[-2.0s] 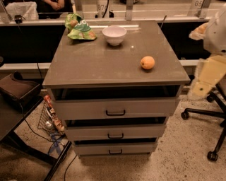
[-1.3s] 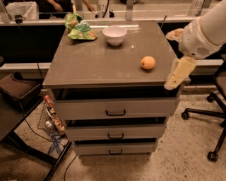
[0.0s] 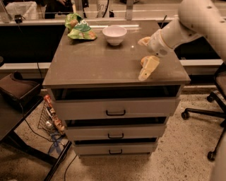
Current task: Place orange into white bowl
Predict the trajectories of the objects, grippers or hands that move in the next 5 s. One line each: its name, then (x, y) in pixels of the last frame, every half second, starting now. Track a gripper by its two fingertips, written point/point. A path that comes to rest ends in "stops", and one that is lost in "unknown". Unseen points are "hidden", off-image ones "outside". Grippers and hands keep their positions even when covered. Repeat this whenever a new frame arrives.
robot gripper: (142, 78)/(139, 42) (145, 76)/(143, 47) (150, 72)/(149, 53) (149, 70)/(148, 55) (148, 70)/(148, 56) (148, 70)/(148, 56) (150, 74)/(149, 50) (152, 78)/(151, 44) (151, 77)/(149, 43) (147, 74)/(145, 45) (141, 69)/(140, 53)

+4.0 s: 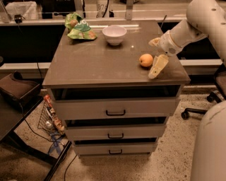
orange: (146, 60) (146, 60) (146, 60) (145, 59) (144, 59) (144, 55) (140, 45) (134, 36) (131, 32) (128, 28) (120, 27)
robot gripper: (151, 77)/(149, 43) (147, 74)/(145, 45) (141, 69)/(140, 53) (140, 67)/(139, 54) (139, 66)/(138, 55) (139, 63)/(139, 51) (134, 52)/(135, 41) (128, 44)/(129, 34) (125, 39)/(126, 30) (122, 34)/(123, 25) (114, 33)/(116, 24)

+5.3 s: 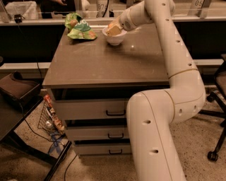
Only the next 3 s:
orange: (114, 28) (113, 27) (113, 27) (113, 26) (112, 24) stops
robot gripper: (107, 34)/(109, 25) (107, 33)/(109, 24) (106, 31)/(109, 24) (106, 30)/(108, 23) (105, 28)/(108, 21) stops

